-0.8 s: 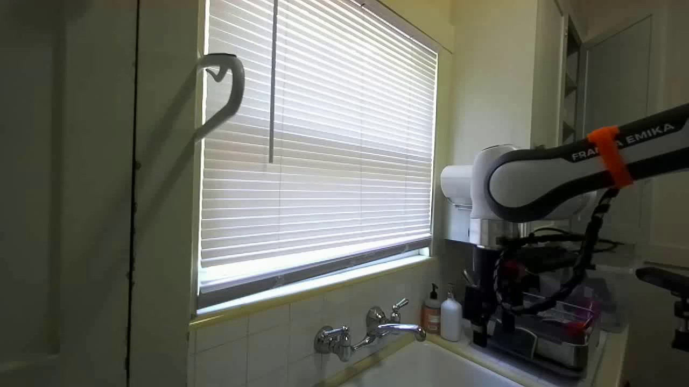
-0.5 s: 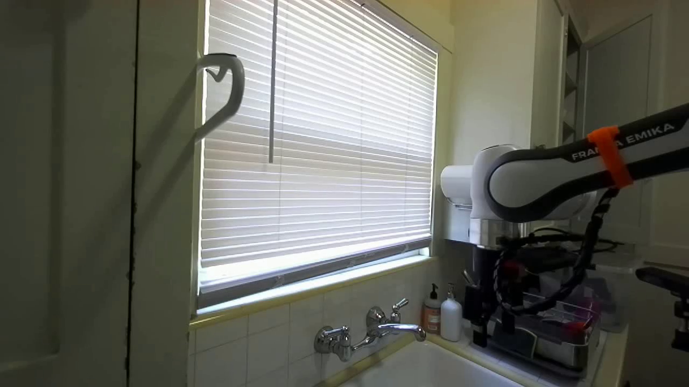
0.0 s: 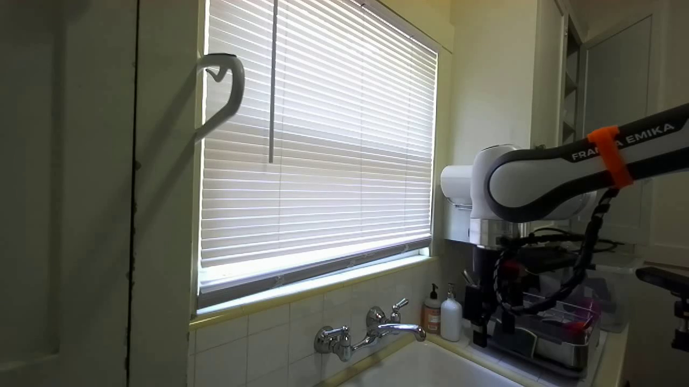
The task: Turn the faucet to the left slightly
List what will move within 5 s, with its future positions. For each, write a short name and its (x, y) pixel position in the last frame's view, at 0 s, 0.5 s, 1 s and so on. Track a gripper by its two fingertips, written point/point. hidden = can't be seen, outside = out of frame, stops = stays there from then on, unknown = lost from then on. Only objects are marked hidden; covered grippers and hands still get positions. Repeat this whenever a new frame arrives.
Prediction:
chrome faucet spout: (396, 330) (396, 330) (396, 330) (396, 330) (396, 330) (396, 330) (396, 330) (396, 330) (395, 331) (390, 333) (383, 336)
gripper: (507, 334)/(482, 345) (507, 334)/(481, 345) (471, 328)/(446, 339) (426, 306)/(411, 311) (414, 310)/(414, 310) (415, 312)/(415, 312) (412, 316)/(412, 317) (418, 326)/(417, 326) (419, 330)/(419, 330) (412, 338)/(412, 338) (400, 343)/(400, 343)

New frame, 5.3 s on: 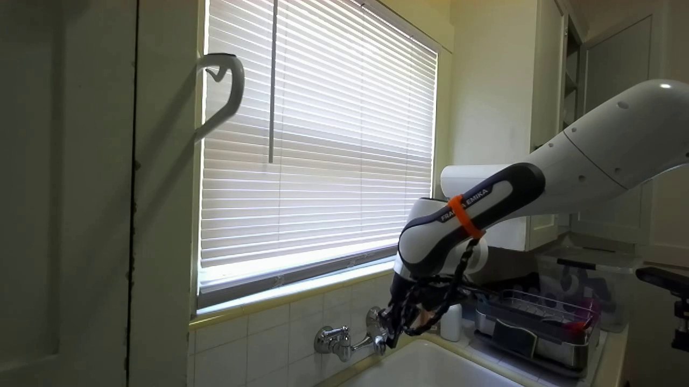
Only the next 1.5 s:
gripper: (391, 347)/(390, 347) (402, 334)/(402, 334) (441, 301)/(434, 308) (471, 282)/(447, 290)

